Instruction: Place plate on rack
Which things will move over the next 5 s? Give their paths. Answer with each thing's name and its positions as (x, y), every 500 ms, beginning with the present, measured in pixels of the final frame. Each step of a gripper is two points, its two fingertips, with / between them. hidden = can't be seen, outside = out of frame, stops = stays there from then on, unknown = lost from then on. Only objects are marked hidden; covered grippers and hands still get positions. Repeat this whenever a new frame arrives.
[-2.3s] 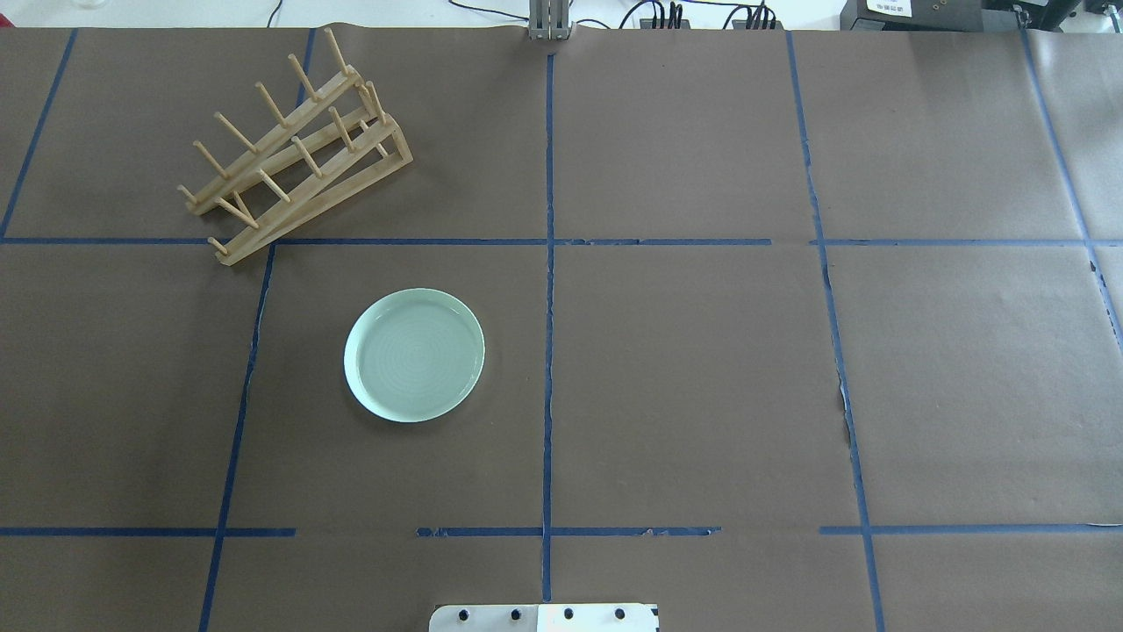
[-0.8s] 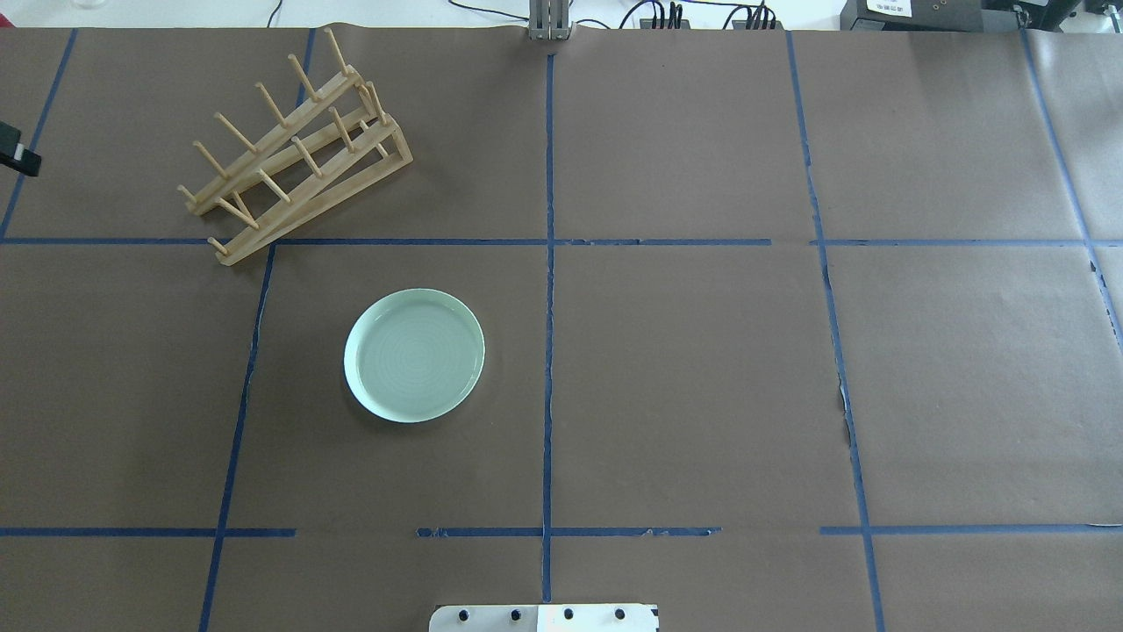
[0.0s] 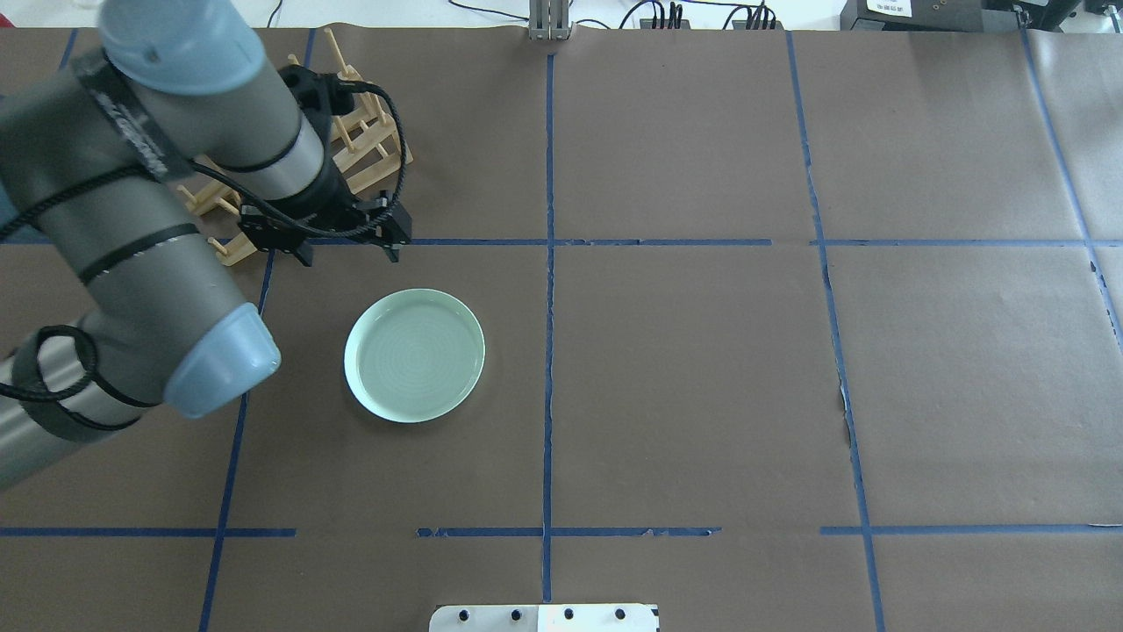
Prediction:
pale green plate: (414, 355) (414, 355) (414, 355) (411, 355) (408, 355) (404, 355) (346, 252) (283, 138) (296, 80) (297, 45) (293, 20)
robot's left gripper: (306, 255)/(383, 252) (413, 320)/(482, 314) (446, 357)/(508, 352) (460, 360)/(504, 356) (476, 358)/(490, 357) (476, 349)/(480, 348) (422, 244)/(424, 244) (344, 88)/(346, 87) (323, 21)/(324, 19) outside outside

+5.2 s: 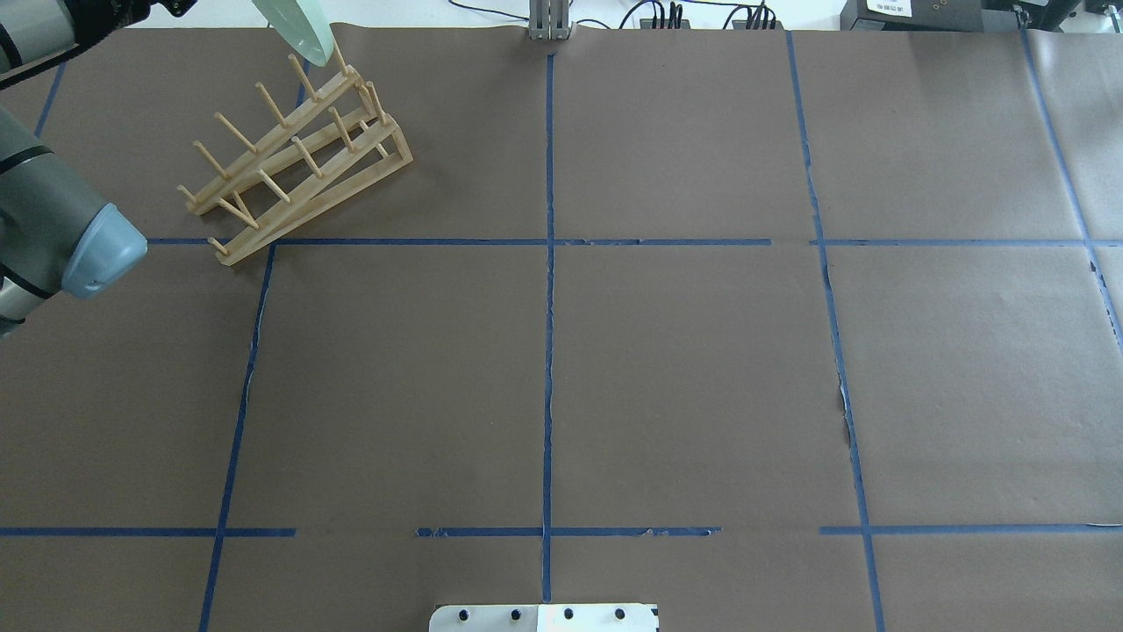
pale green plate: (291, 9) (299, 4) (299, 5) (304, 15) (318, 31) (326, 48) (326, 62) (330, 65) stops
robot's left gripper: outside outside outside outside outside (325, 5)/(326, 4) (325, 17)/(326, 16) (324, 25)/(325, 23) (311, 39)/(328, 15) (287, 41)/(318, 5) (223, 26)/(267, 2)

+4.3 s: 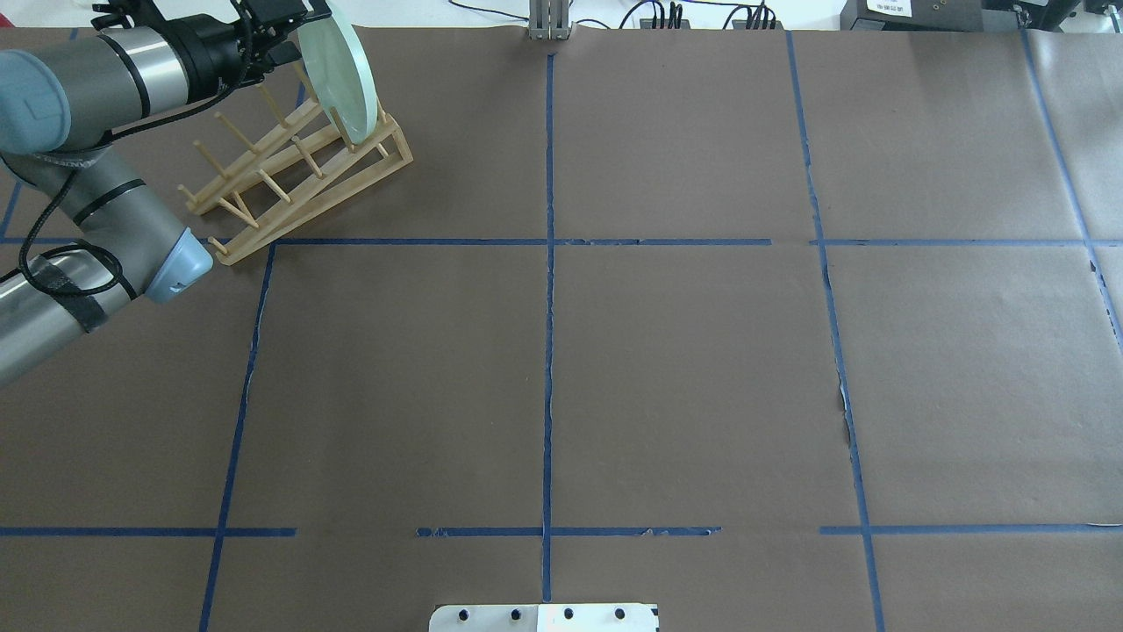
robot's left gripper: (297, 47)/(325, 10) (255, 30)/outside (148, 33)/(202, 19) (20, 66)/(90, 79) outside outside outside outside outside outside outside

